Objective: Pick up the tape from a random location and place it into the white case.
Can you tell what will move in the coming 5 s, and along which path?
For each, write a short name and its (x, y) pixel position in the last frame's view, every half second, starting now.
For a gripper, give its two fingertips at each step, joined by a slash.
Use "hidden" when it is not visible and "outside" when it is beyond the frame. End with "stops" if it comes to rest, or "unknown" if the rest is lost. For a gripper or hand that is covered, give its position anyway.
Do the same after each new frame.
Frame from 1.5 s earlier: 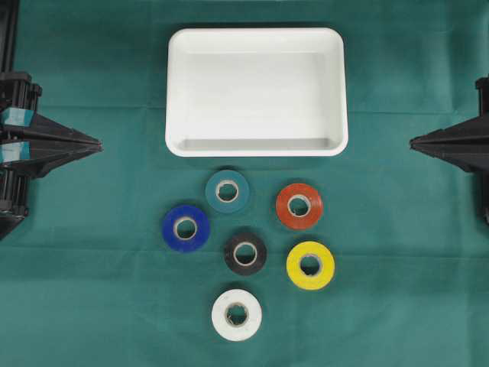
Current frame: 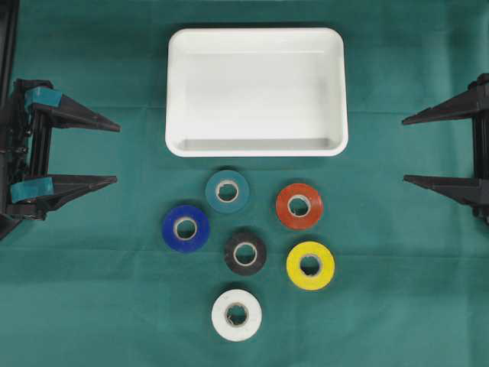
robot's left gripper: (120, 125)/(115, 191) (116, 186)/(93, 253) (109, 209)/(80, 275) (149, 223)/(122, 290) (215, 248)/(191, 316) (260, 264)/(236, 332) (263, 260)/(241, 326) (261, 258)/(238, 317) (261, 258)/(238, 317) (261, 263)/(238, 321) (257, 270)/(227, 324)
robot's right gripper: (413, 185)/(407, 117) (413, 184)/(407, 116) (412, 184)/(406, 116) (411, 184)/(406, 116) (409, 185)/(403, 117) (409, 185)/(403, 117) (407, 185)/(401, 116) (404, 185)/(399, 117) stops

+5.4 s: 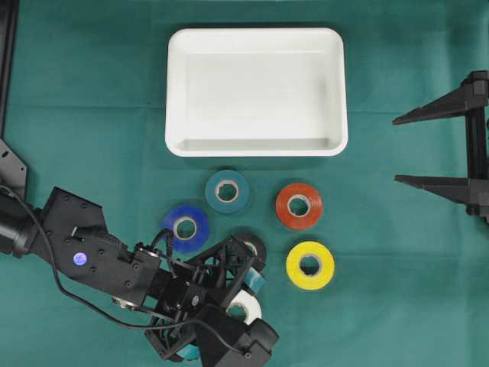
white tape roll: (236, 315) (236, 315) (236, 315) (236, 315) (236, 315) (236, 315) (235, 312) (233, 308) (232, 310) (233, 323) (222, 321)
robot's left gripper: (260, 289)/(219, 335) (261, 290)/(221, 336) (261, 290)/(221, 335) (268, 290)/(229, 333) (271, 285)/(234, 326) (269, 281)/(235, 320) (267, 283)/(234, 315) (249, 292)/(241, 301) (248, 293)/(240, 303) (252, 301)/(244, 313) (235, 299)/(226, 311)

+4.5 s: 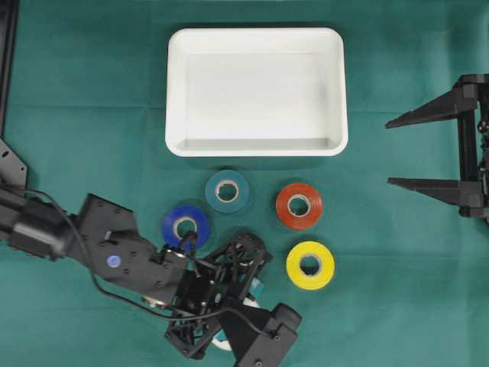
white tape roll: (233, 323) (222, 321) (211, 319) (203, 313) (210, 289) (217, 266) (224, 206) (213, 108) (192, 60) (236, 57) (251, 54)
robot's left gripper: (252, 301)/(244, 313) (235, 299)/(226, 311) (223, 294)/(213, 308) (223, 294)/(213, 308) (223, 294)/(213, 307) (227, 280)/(218, 294) (244, 178)/(239, 192) (216, 64)/(216, 78) (191, 31)/(193, 45) (238, 28)/(240, 41) (252, 25)/(254, 39)

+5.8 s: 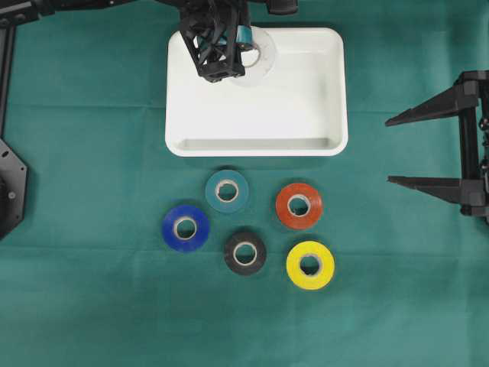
white tape roll: (248, 56) (250, 62) (248, 74) (246, 80) (246, 82) (246, 83) (246, 83) hidden hidden (246, 83) (246, 83)
robot's left gripper: (250, 27)/(251, 41) (255, 36)/(256, 49) (247, 50)/(249, 61) (246, 61)/(248, 72) (246, 53)/(250, 77) (247, 46)/(253, 83) (248, 11)/(255, 55) (252, 36)/(257, 82) (250, 90)/(247, 136) (223, 84)/(220, 136) (152, 82)/(154, 137)

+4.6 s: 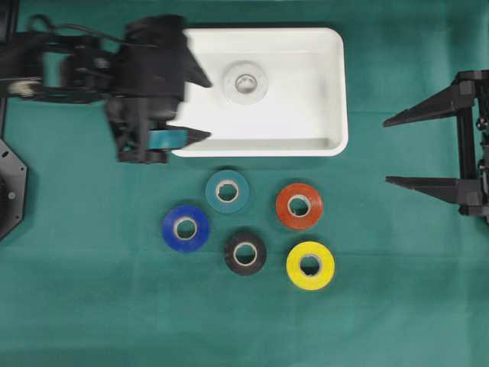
robot's left gripper: (211, 82)/(209, 135) (139, 83)/(141, 138) (94, 104)/(96, 156) (88, 112)/(90, 161) (88, 112)/(90, 162) (89, 111)/(91, 161) (89, 111)/(91, 161) (89, 111)/(91, 161) (90, 111)/(92, 161) (96, 113)/(98, 163) (97, 113)/(99, 162)
robot's right gripper: (391, 185)/(386, 118) (402, 184)/(397, 117) (402, 186)/(396, 120) (401, 187)/(396, 122) (401, 187)/(395, 121) (373, 190)/(368, 125) (319, 195)/(314, 131) (273, 199)/(270, 135) (236, 205)/(233, 144) (234, 219)/(235, 163) (235, 223)/(236, 167)

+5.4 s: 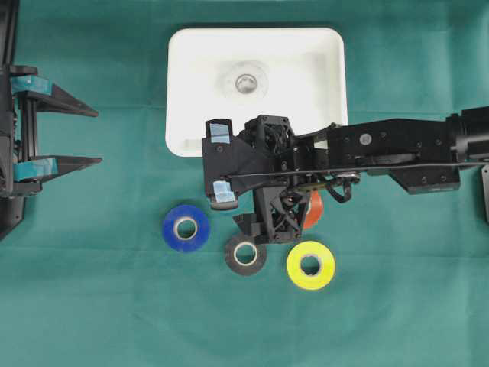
teal tape roll: (227, 191) (227, 191) (227, 191) (227, 191) (227, 191) (227, 191) (227, 191) (227, 191) (226, 189) (225, 185) (231, 174)
robot's right gripper: (235, 222)/(236, 167) (234, 223)/(235, 167) (231, 226)/(232, 173) (222, 231)/(224, 181) (218, 230)/(222, 182) (217, 233)/(223, 186) (216, 233)/(222, 187) (218, 219)/(221, 201) (219, 219)/(222, 201) (219, 209)/(222, 190) (227, 196)/(229, 176)

